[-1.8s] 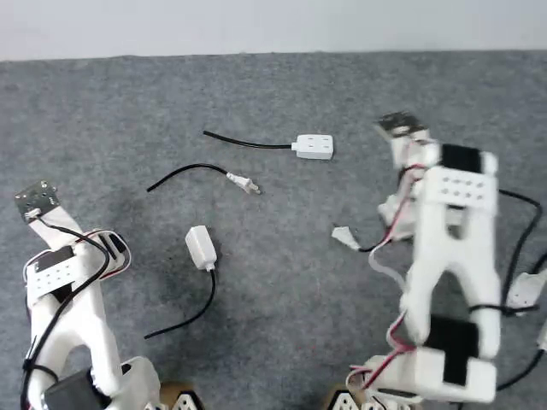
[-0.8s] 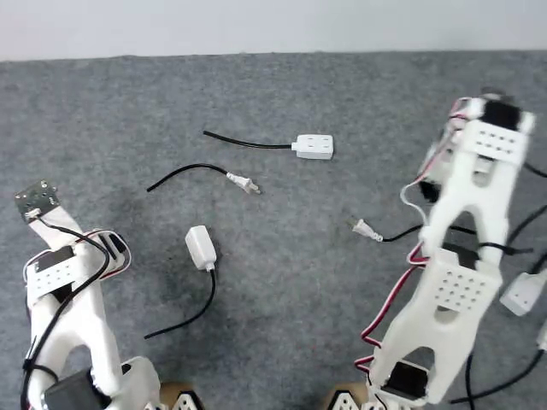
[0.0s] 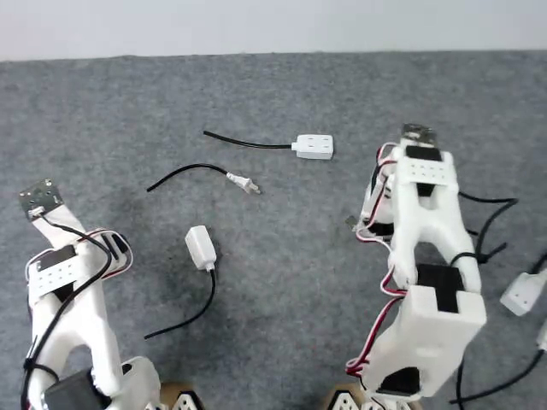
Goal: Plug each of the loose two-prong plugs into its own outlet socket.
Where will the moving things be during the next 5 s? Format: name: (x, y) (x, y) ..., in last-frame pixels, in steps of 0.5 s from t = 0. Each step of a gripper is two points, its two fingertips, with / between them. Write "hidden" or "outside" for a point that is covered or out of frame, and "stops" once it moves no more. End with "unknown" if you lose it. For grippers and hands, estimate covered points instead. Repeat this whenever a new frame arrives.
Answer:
white plug with black cord: (405, 231) (389, 237) (387, 237) (371, 247) (364, 254) (366, 255) (366, 255) (352, 257) (349, 262) stops
right gripper: (380, 236)/(400, 238) (362, 239)/(381, 240) (363, 235)/(381, 237) (348, 240)/(365, 238) (347, 246)/(364, 245) (354, 252)/(371, 254) (357, 258)/(375, 261) (348, 256)/(365, 261) (342, 245)/(358, 255) (338, 242)/(354, 254) (330, 248)/(344, 259)

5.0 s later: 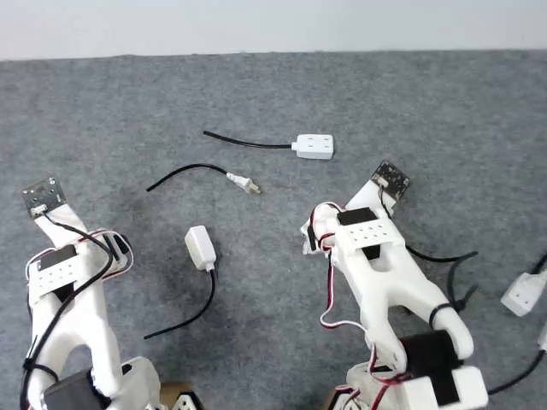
white plug with black cord: (352, 264) (349, 265) (358, 262) (363, 260) (364, 260) (364, 255) (349, 215) (347, 216) (348, 217) (354, 223) (360, 224)
right gripper: (330, 248)/(344, 259) (329, 248)/(344, 260) (339, 248)/(353, 260) (349, 246)/(362, 258) (352, 247)/(364, 258) (350, 243)/(362, 253) (345, 236)/(357, 246) (343, 232)/(356, 242) (341, 231)/(356, 240) (341, 239)/(357, 247) (346, 235)/(363, 242)

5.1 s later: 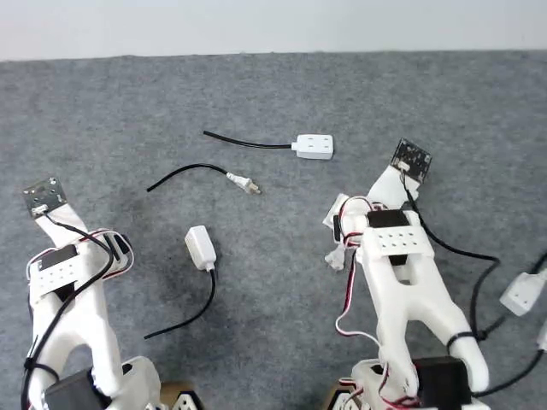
white plug with black cord: (361, 225) (361, 225) (361, 225) (356, 223) (354, 224) (348, 224) (344, 225) (341, 229) stops
right gripper: (347, 233)/(364, 241) (346, 241)/(363, 248) (344, 247)/(361, 253) (342, 245)/(359, 251) (338, 249)/(355, 253) (336, 254)/(354, 256) (336, 257)/(354, 256) (335, 259)/(353, 255) (340, 260)/(358, 259) (336, 268)/(354, 266) (336, 264)/(354, 262)

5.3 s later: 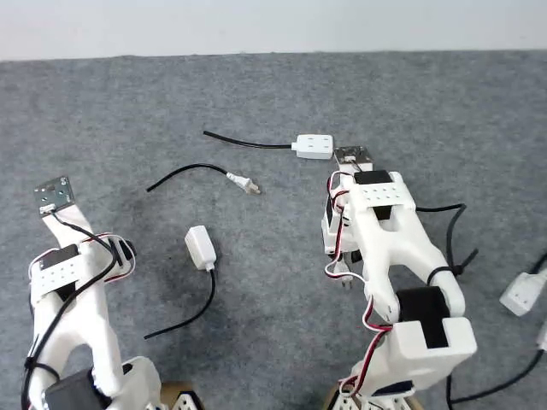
right gripper: (338, 260)/(356, 258) (337, 260)/(355, 259) (336, 260)/(354, 259) (336, 260)/(353, 260) (336, 260)/(353, 260) (336, 260)/(353, 260) (333, 260)/(350, 260) (330, 260)/(346, 260) stops

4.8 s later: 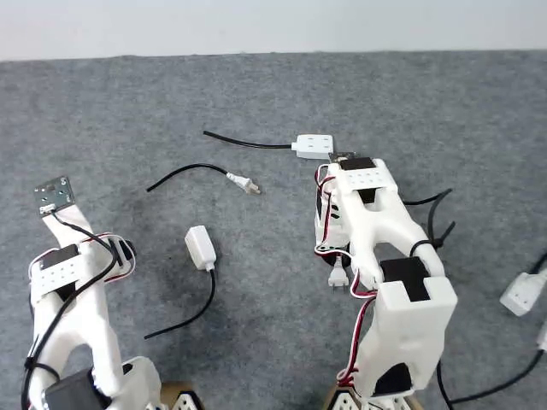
white plug with black cord: (337, 233) (336, 233) (338, 233) (338, 232) (338, 231) (338, 230) (338, 230) (334, 230) (330, 229) (327, 229) (325, 229)
right gripper: (331, 264)/(345, 263) (331, 264)/(345, 262) (334, 265)/(349, 263) (337, 264)/(351, 261) (337, 259)/(352, 256) (338, 254)/(352, 251) (337, 263)/(352, 261) (333, 261)/(348, 258) (330, 260)/(345, 257) stops

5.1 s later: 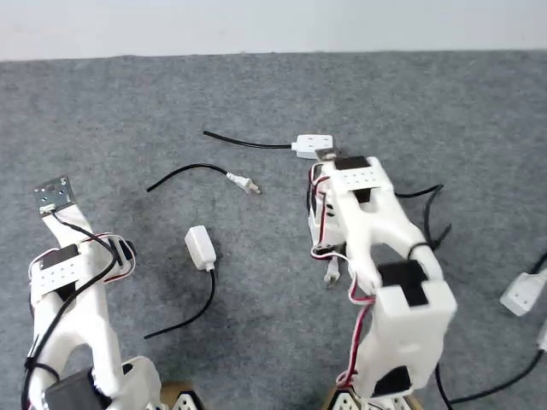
white plug with black cord: (325, 229) (324, 231) (328, 233) (335, 231) stops
right gripper: (327, 257)/(343, 255) (327, 265)/(343, 261) (333, 276)/(349, 272) (337, 271)/(353, 266) (340, 260)/(356, 255) (341, 258)/(357, 255) (337, 261)/(353, 257) (336, 263)/(352, 258) (340, 261)/(356, 257) (344, 259)/(361, 254) (344, 261)/(361, 254)

